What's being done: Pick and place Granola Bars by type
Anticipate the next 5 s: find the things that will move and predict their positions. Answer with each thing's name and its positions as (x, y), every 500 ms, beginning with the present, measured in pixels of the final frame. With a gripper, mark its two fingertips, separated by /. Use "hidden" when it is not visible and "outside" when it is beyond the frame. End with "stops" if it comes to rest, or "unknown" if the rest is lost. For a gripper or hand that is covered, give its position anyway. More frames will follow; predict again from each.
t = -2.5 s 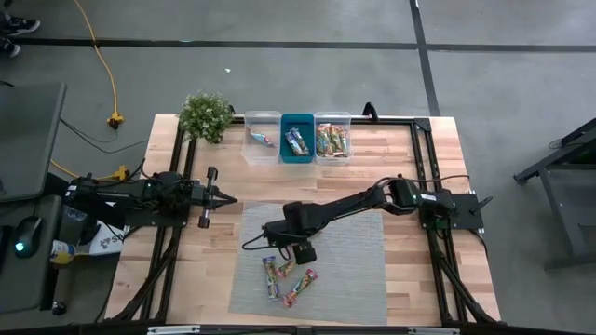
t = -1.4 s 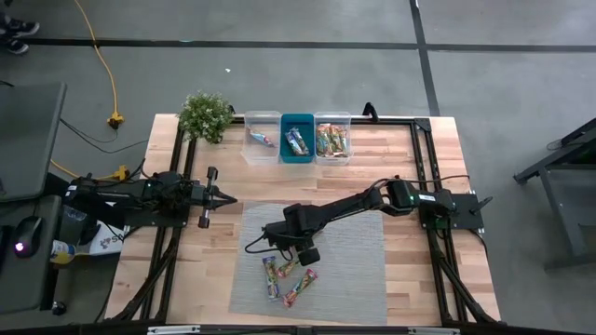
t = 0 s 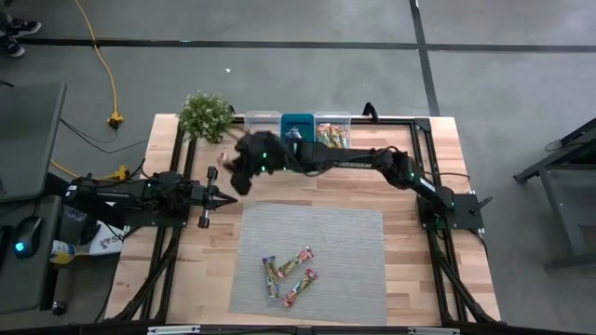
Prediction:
pink and blue granola bar: (239, 158) (251, 123) (258, 123) (258, 133) (257, 133) (256, 133) (250, 136) stops
right gripper: (238, 162)/(243, 155) (248, 126)/(255, 122) (255, 124)/(263, 123) (255, 132)/(262, 131) (254, 133)/(261, 132) (252, 133)/(263, 132) (250, 130)/(266, 128) (257, 134)/(269, 123) (274, 167)/(282, 152) (284, 207)/(283, 190) (290, 238)/(285, 221)

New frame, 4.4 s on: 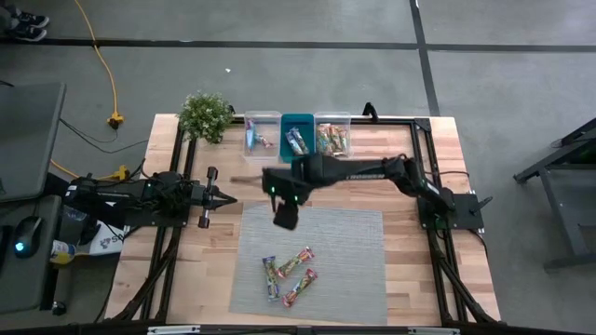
right gripper: (282, 200)/(283, 183) (290, 234)/(285, 217) (294, 253)/(286, 235) (297, 269)/(287, 251) (299, 271)/(288, 253) (298, 271)/(288, 254) (297, 269)/(289, 257) (296, 266)/(291, 260) (295, 265)/(290, 258) (280, 250)/(277, 243) (259, 217)/(259, 210)

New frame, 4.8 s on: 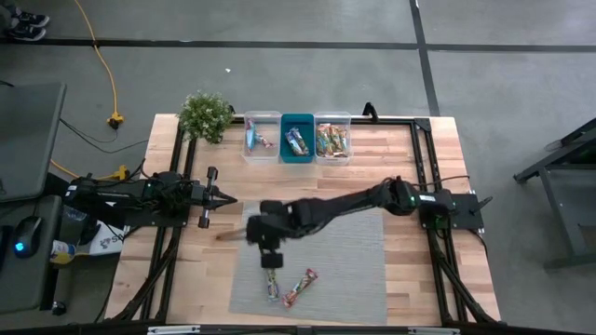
pink and green granola bar: hidden hidden (250, 139) (260, 124) (258, 128) (257, 132) (255, 136) stops
right gripper: (264, 234)/(263, 227) (249, 182)/(252, 175) (247, 142)/(253, 137) (257, 126)/(264, 123) (255, 129)/(263, 127) (253, 132)/(262, 130) (252, 134)/(261, 132) (249, 132)/(263, 128) (251, 146)/(266, 137) (259, 178)/(269, 162) (275, 223)/(276, 206)

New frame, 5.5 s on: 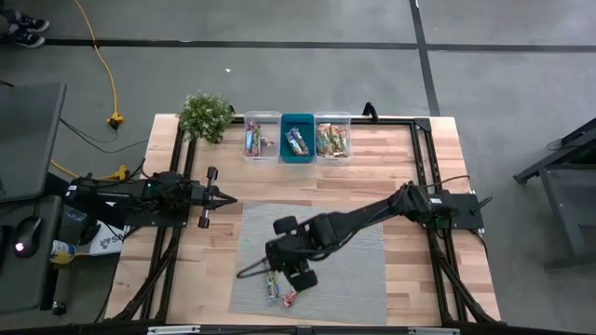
pink and green granola bar: (300, 288) (300, 288) hidden hidden hidden hidden hidden hidden hidden (284, 273) (257, 230)
purple and green granola bar: (271, 278) (271, 278) (271, 278) (271, 278) (271, 278) (271, 278) (273, 279) (280, 281) (284, 284) stops
grey placemat: (310, 263) (310, 263) (310, 263) (310, 263) (310, 263) (310, 263) (312, 263) (319, 263) stops
right gripper: (291, 265)/(282, 247) (299, 287)/(287, 269) (304, 295)/(290, 278) (306, 297)/(292, 280) (306, 296)/(292, 280) (305, 294)/(294, 282) (305, 292)/(299, 284) (309, 291)/(304, 285) (309, 293)/(304, 286) (291, 280)/(287, 272) (258, 233)/(257, 226)

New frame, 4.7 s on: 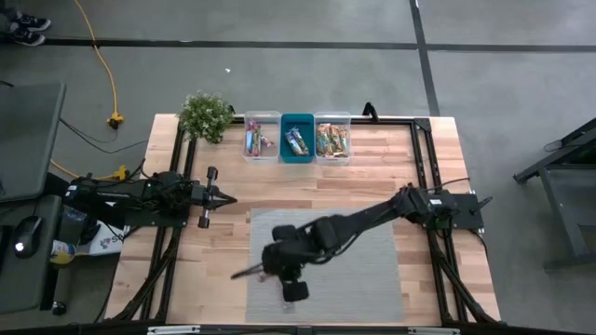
pink and green granola bar: (276, 267) (244, 205) (250, 128) (256, 131) (262, 134) (264, 137) (257, 147) (262, 149) stops
right gripper: (278, 270)/(276, 262) (244, 208)/(245, 201) (247, 131)/(253, 126) (253, 134)/(260, 130) (260, 136)/(267, 133) (261, 138)/(270, 135) (255, 139)/(269, 129) (254, 127)/(261, 117) (265, 189)/(273, 177) (277, 252)/(286, 236) (290, 285)/(289, 266)

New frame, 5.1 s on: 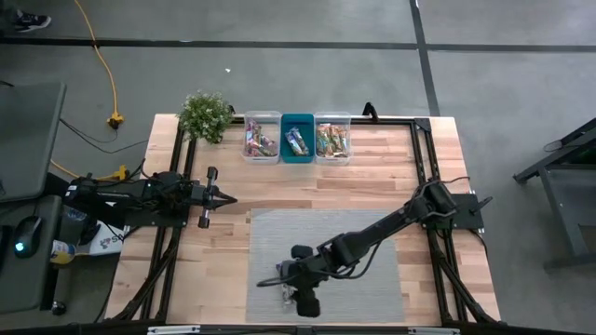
purple and green granola bar: (285, 285) (285, 285) hidden hidden (285, 285) (285, 285) (284, 285) (284, 285) (284, 284) (277, 280) (266, 242)
right gripper: (293, 290)/(290, 271) (296, 290)/(287, 271) (282, 294)/(278, 273) (282, 291)/(285, 273) (279, 288)/(292, 275) (278, 288)/(292, 278) (280, 286)/(290, 281) (280, 285)/(288, 282) (280, 285)/(288, 282) (274, 281)/(281, 278) (262, 244)/(270, 240)

